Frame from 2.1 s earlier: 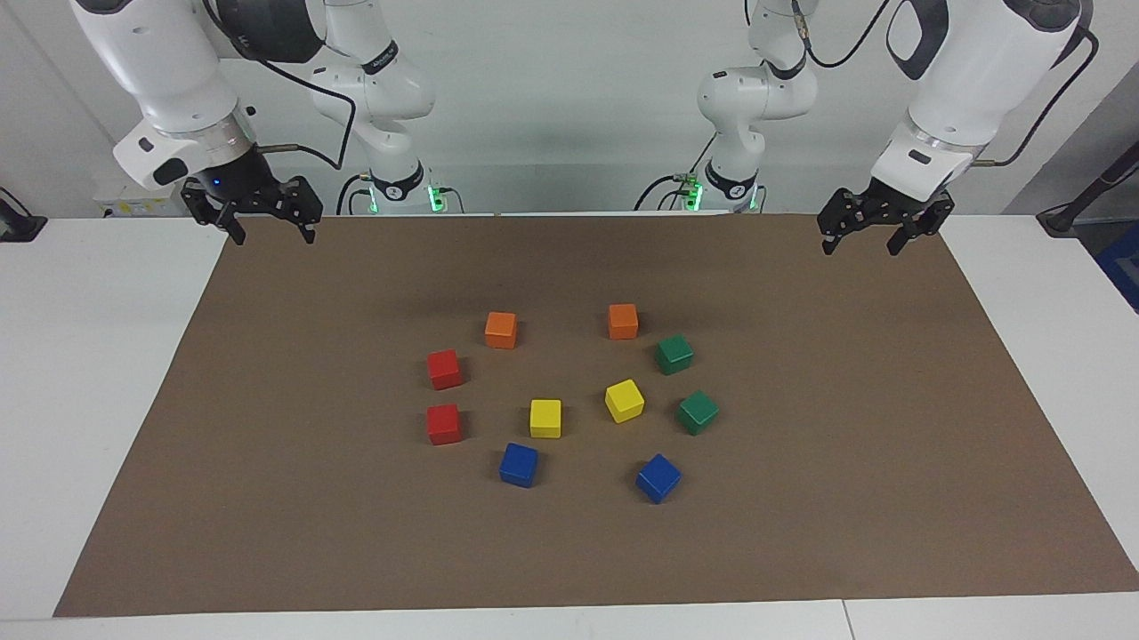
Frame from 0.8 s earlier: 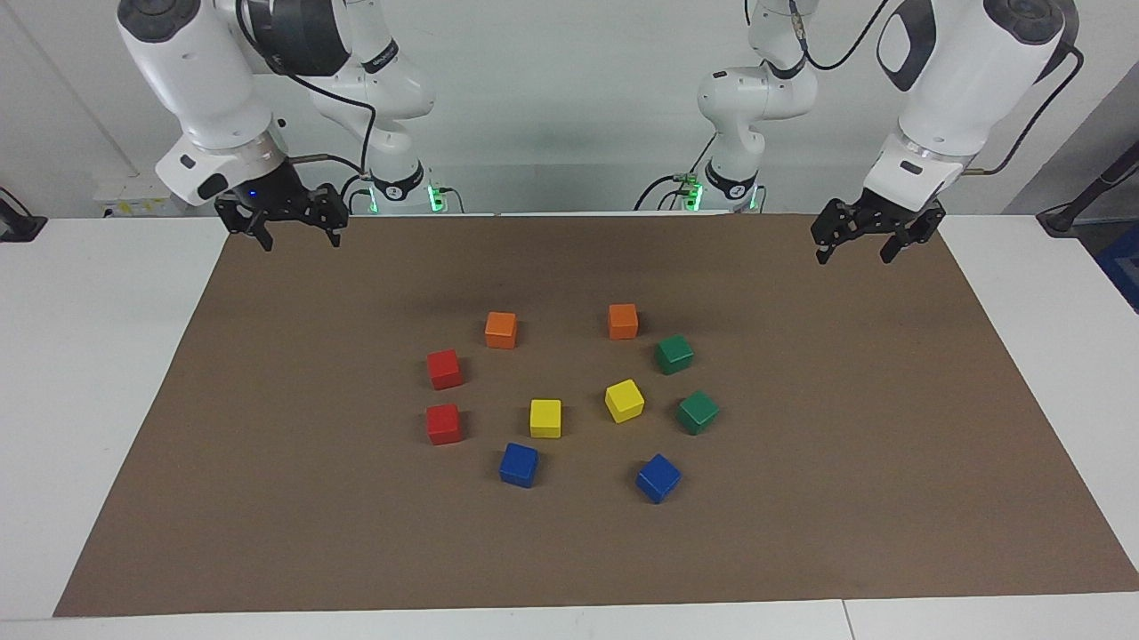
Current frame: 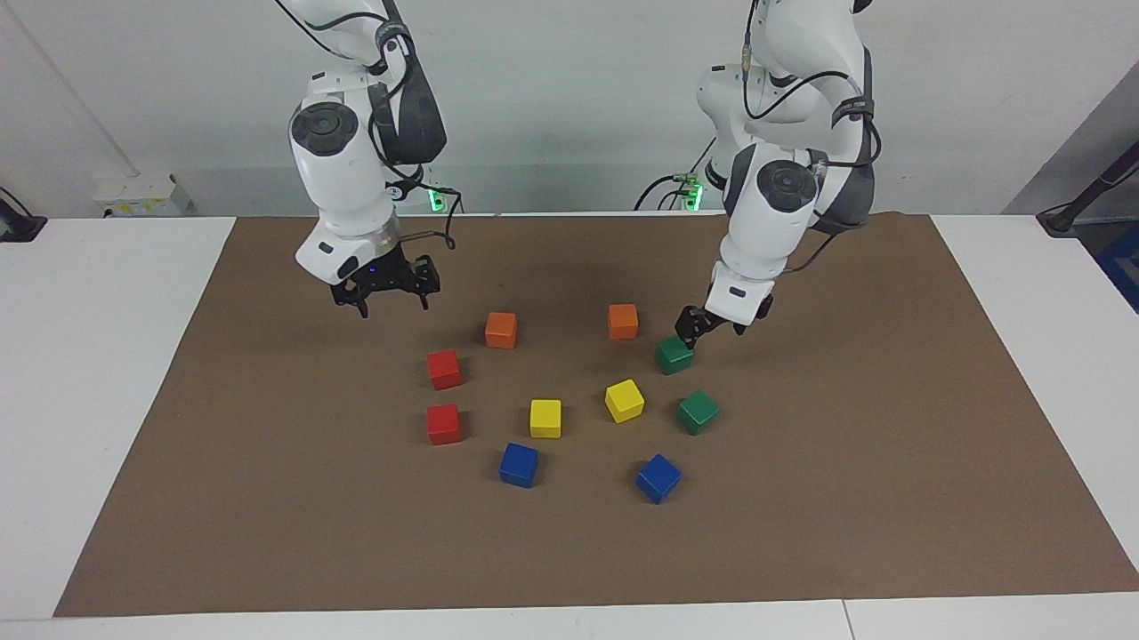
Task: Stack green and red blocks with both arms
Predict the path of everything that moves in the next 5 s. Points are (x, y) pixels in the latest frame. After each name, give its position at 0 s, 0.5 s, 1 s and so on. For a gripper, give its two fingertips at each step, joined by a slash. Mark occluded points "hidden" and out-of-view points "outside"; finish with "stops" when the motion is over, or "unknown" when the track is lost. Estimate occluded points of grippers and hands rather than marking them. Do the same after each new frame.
red cube: (445, 370) (445, 370) (445, 370) (445, 370) (445, 370) (445, 370) (433, 371) (382, 377) (313, 383) (308, 395) (310, 402)
green cube: (675, 354) (675, 354) (675, 354) (686, 355) (751, 358) (851, 374) (864, 390) (859, 394) stops
robot's left gripper: (692, 347)/(736, 333) (664, 361)/(706, 347) (658, 369)/(697, 353) (658, 365)/(687, 353) (746, 366)/(771, 359) (833, 377)/(860, 375) (849, 392)/(878, 390) (847, 394)/(874, 393) (840, 394)/(866, 392) (837, 395)/(878, 392) (798, 402)/(841, 387)
robot's right gripper: (368, 315)/(424, 308) (392, 336)/(445, 327) (401, 358)/(452, 349) (412, 365)/(462, 355) (414, 368)/(464, 359) (418, 375)/(466, 367) (429, 377)/(458, 372) (393, 377)/(424, 373) (298, 384)/(330, 384) (293, 397)/(324, 393) (294, 404)/(325, 399)

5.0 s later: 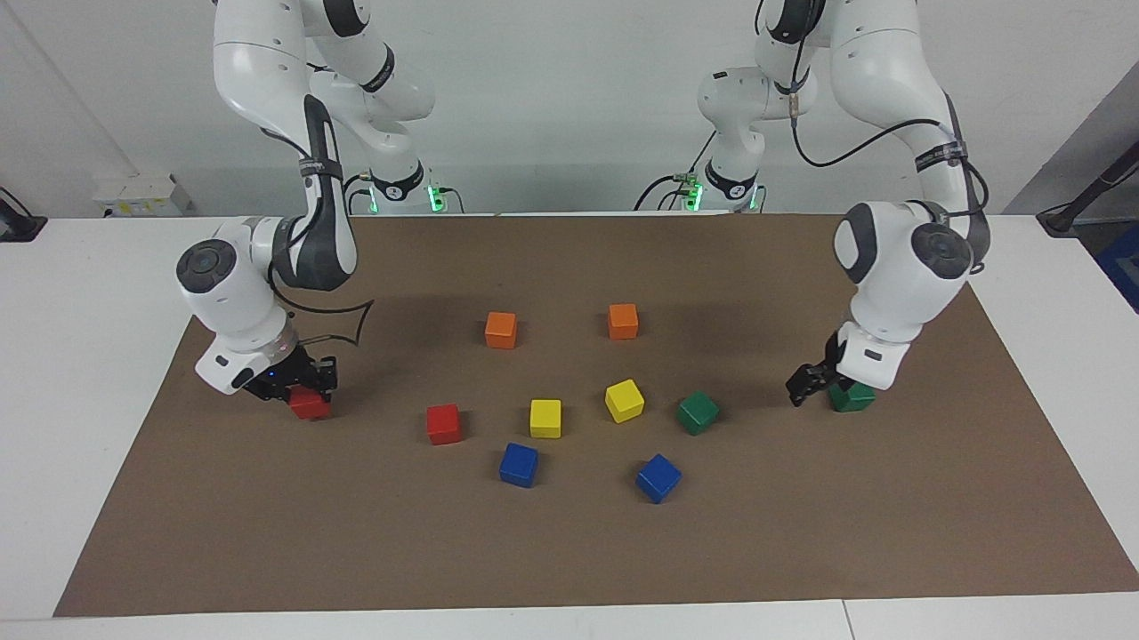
green cube: (698, 412) (698, 412) (698, 412) (698, 412) (703, 410) (764, 390) (863, 366) (868, 377) stops
robot's left gripper: (797, 402)/(840, 387) (703, 411)/(740, 386) (690, 425)/(725, 398) (682, 424)/(718, 399) (687, 422)/(712, 404) (745, 397)/(770, 382) (858, 369)/(887, 366) (853, 376)/(881, 375) stops
robot's right gripper: (294, 404)/(325, 399) (296, 407)/(327, 402) (298, 407)/(329, 402) (299, 407)/(329, 402) (286, 406)/(338, 398) (305, 402)/(360, 393) (385, 388)/(440, 377) (406, 408)/(459, 397) (412, 420)/(465, 410) (415, 424)/(467, 415) (424, 425)/(462, 419)

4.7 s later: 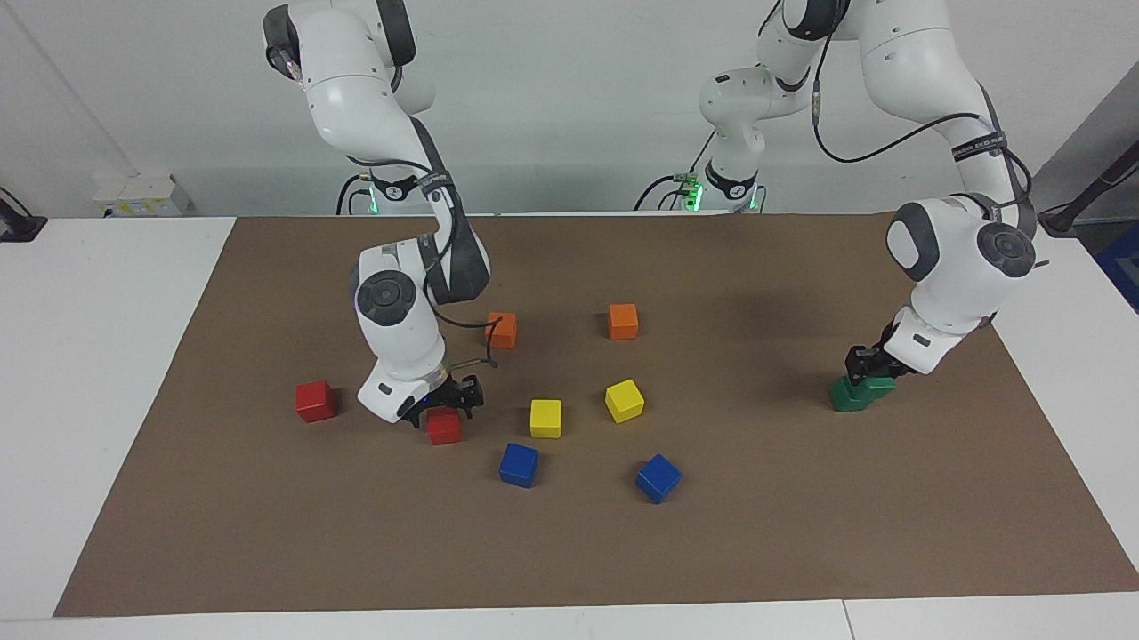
red cube: (443, 423) (442, 424) (367, 401) (331, 391) (315, 388) (301, 386) stops
robot's left gripper: (858, 381)/(886, 379) (857, 382)/(885, 380) (840, 380)/(884, 377) (852, 367)/(901, 364) (876, 287)/(932, 283) (874, 245)/(931, 242) (858, 238)/(915, 236) (862, 240)/(919, 238) (861, 240)/(917, 239) (869, 239)/(925, 236) (870, 242)/(927, 239)
robot's right gripper: (417, 424)/(466, 416) (428, 424)/(457, 420) (364, 402)/(397, 398) (283, 377)/(317, 371) (281, 381)/(313, 373) (286, 388)/(318, 380) stops

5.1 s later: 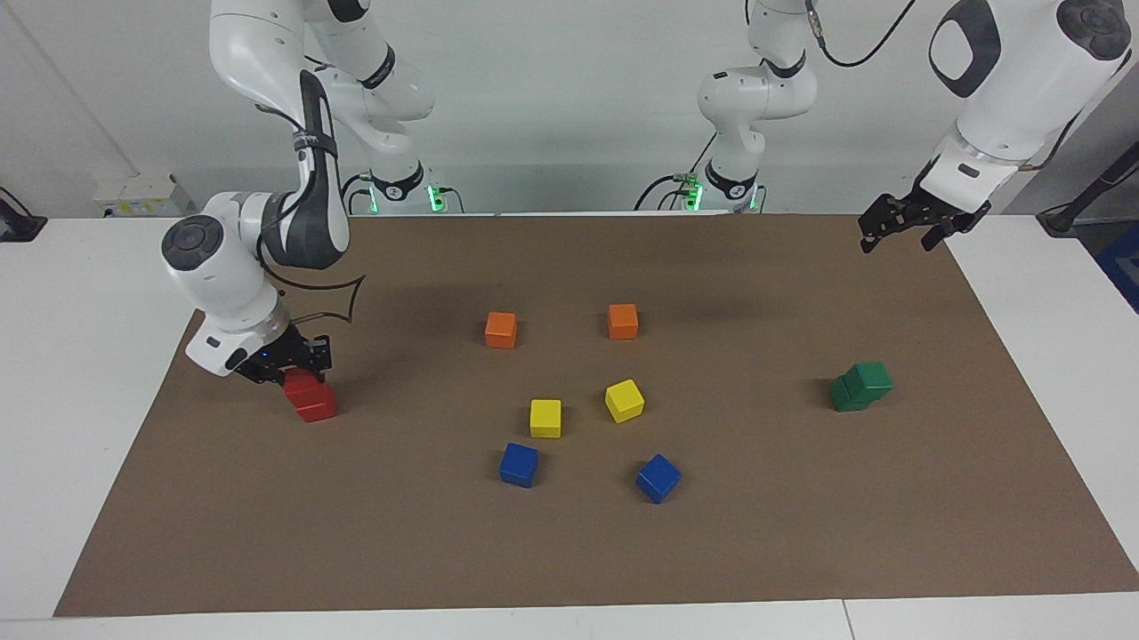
robot's right gripper: (288, 386)/(319, 380) (287, 387)/(318, 380) (287, 387)/(318, 380) (286, 387)/(320, 380) (273, 387)/(327, 376) (270, 371)/(328, 361) (258, 287)/(322, 277) (242, 263)/(308, 255) (239, 254)/(306, 246) (242, 254)/(309, 247) (243, 245)/(308, 239)

